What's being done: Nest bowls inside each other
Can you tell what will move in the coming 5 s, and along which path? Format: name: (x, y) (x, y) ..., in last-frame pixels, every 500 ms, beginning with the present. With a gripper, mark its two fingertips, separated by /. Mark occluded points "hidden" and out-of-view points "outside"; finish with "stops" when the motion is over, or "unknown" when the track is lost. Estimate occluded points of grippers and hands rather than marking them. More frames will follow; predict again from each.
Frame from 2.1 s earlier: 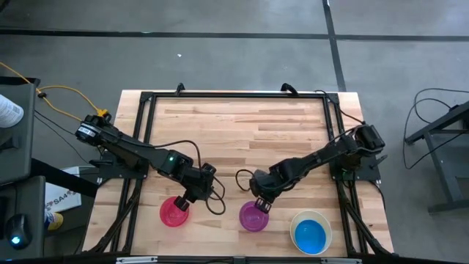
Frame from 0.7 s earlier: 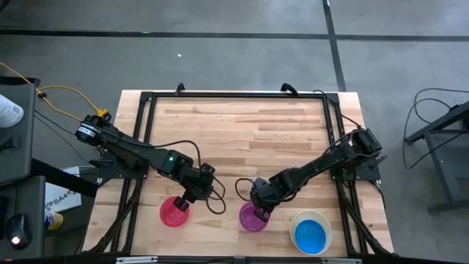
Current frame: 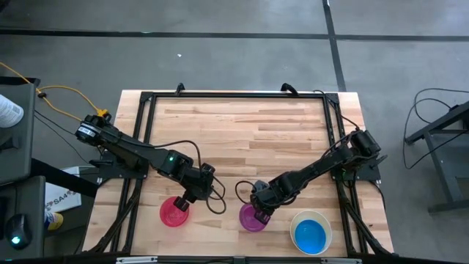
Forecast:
purple translucent bowl: (254, 217) (253, 220) (256, 216) (260, 213) (271, 206) (292, 210) (304, 219) (311, 229) (312, 237) (310, 240) (309, 241)
robot's right gripper: (264, 209)/(267, 206) (263, 211)/(265, 208) (264, 210)/(264, 209) (264, 206)/(264, 206) (277, 191)/(277, 190) (303, 197)/(303, 196) (318, 207)/(318, 207) (324, 220)/(324, 220) (323, 227)/(323, 227) (322, 231)/(322, 231) (320, 233)/(321, 231)

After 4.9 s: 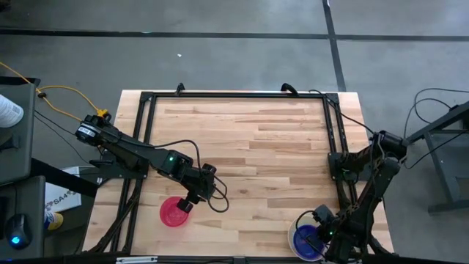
robot's left gripper: (211, 193)/(206, 201) (211, 193)/(206, 201) (211, 193)/(206, 201) (206, 192)/(201, 199) (201, 195)/(196, 203) (186, 197)/(183, 205) (182, 197)/(177, 204) (186, 197)/(181, 204) (186, 193)/(182, 200) (188, 196)/(183, 203) (188, 197)/(184, 203)
robot's right gripper: (320, 232)/(321, 232) (319, 233)/(323, 231) (304, 216)/(308, 213) (276, 195)/(277, 192) (275, 172)/(276, 169) (268, 170)/(270, 167) (264, 172)/(265, 169) (261, 181)/(262, 178) (260, 186)/(261, 183) stops

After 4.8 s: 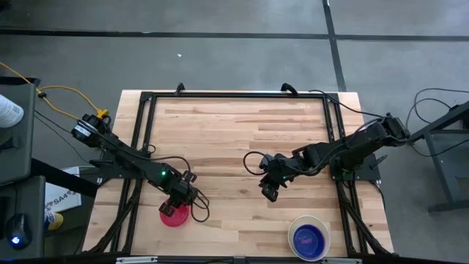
pink bowl: (174, 211) (174, 211) (177, 214) (183, 216) (196, 211) (207, 199) (214, 190) (219, 187) (224, 181) (229, 181) (236, 180)
robot's left gripper: (188, 196)/(184, 203) (186, 199)/(184, 202) (184, 203)/(184, 203) (191, 204)/(191, 204) (202, 193)/(202, 193) (209, 187)/(209, 188) (219, 177)/(219, 177) (224, 173)/(224, 173) (227, 168)/(227, 168) (236, 169)/(236, 169) (239, 158)/(239, 158)
robot's right gripper: (260, 186)/(261, 183) (260, 186)/(261, 183) (260, 186)/(261, 183) (263, 185)/(264, 182) (264, 192)/(265, 189) (266, 203)/(266, 199) (271, 211)/(270, 207) (270, 215)/(269, 212) (267, 208)/(266, 206) (265, 201)/(264, 198) (261, 193)/(262, 190)

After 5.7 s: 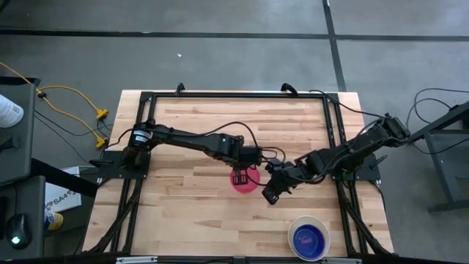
pink bowl: (245, 178) (245, 168) (242, 175) (242, 178) (241, 179) (240, 180) (239, 181) (238, 182) (239, 180) (234, 173) (233, 168)
robot's left gripper: (245, 163)/(245, 163) (244, 153)/(244, 153) (243, 163)/(243, 163) (246, 164)/(246, 164) (246, 166)/(246, 166) (248, 167)/(248, 167) (244, 168)/(244, 168) (244, 172)/(244, 172) (248, 169)/(248, 169) (240, 162)/(240, 162) (233, 153)/(233, 153)
robot's right gripper: (265, 189)/(266, 187) (258, 191)/(259, 189) (261, 198)/(261, 195) (262, 206)/(262, 204) (261, 206)/(261, 204) (259, 200)/(259, 198) (260, 206)/(259, 203) (260, 207)/(259, 204) (261, 200)/(260, 198) (268, 202)/(267, 200) (268, 193)/(268, 191)

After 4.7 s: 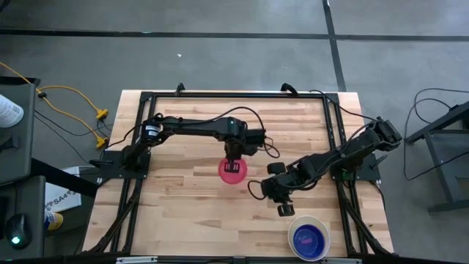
pink bowl: (232, 169) (234, 166) (237, 163) (241, 159) (245, 155) (245, 160) (245, 165) (244, 170) (244, 177) (247, 185) (245, 187)
robot's left gripper: (235, 156)/(235, 156) (233, 152)/(233, 152) (236, 145)/(236, 145) (250, 140)/(250, 140) (239, 140)/(239, 140) (242, 149)/(242, 149) (242, 152)/(242, 152) (238, 152)/(238, 152) (241, 156)/(241, 156) (248, 169)/(248, 169) (247, 169)/(247, 169)
robot's right gripper: (270, 199)/(270, 196) (269, 192)/(270, 190) (269, 195)/(271, 193) (262, 201)/(262, 199) (257, 190)/(259, 189) (256, 186)/(257, 185) (256, 192)/(258, 190) (259, 199)/(260, 198) (261, 200)/(263, 199) (264, 216)/(265, 213) (261, 213)/(260, 210)

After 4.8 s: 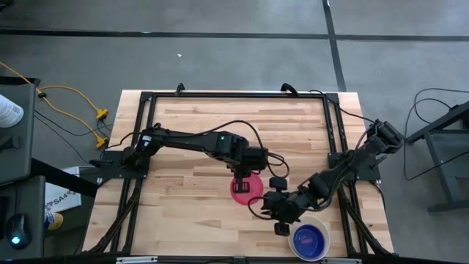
pink bowl: (247, 188) (242, 184) (240, 189) (244, 182) (241, 183) (241, 183) (241, 183) (241, 181) (242, 180) stops
robot's right gripper: (262, 213)/(262, 210) (258, 213)/(257, 210) (258, 213)/(257, 210) (262, 202)/(261, 199) (261, 199)/(259, 196) (261, 198)/(260, 196) (263, 194)/(262, 192) (263, 195)/(261, 192) (259, 196)/(258, 194) (257, 193)/(255, 191) (256, 190)/(254, 187)

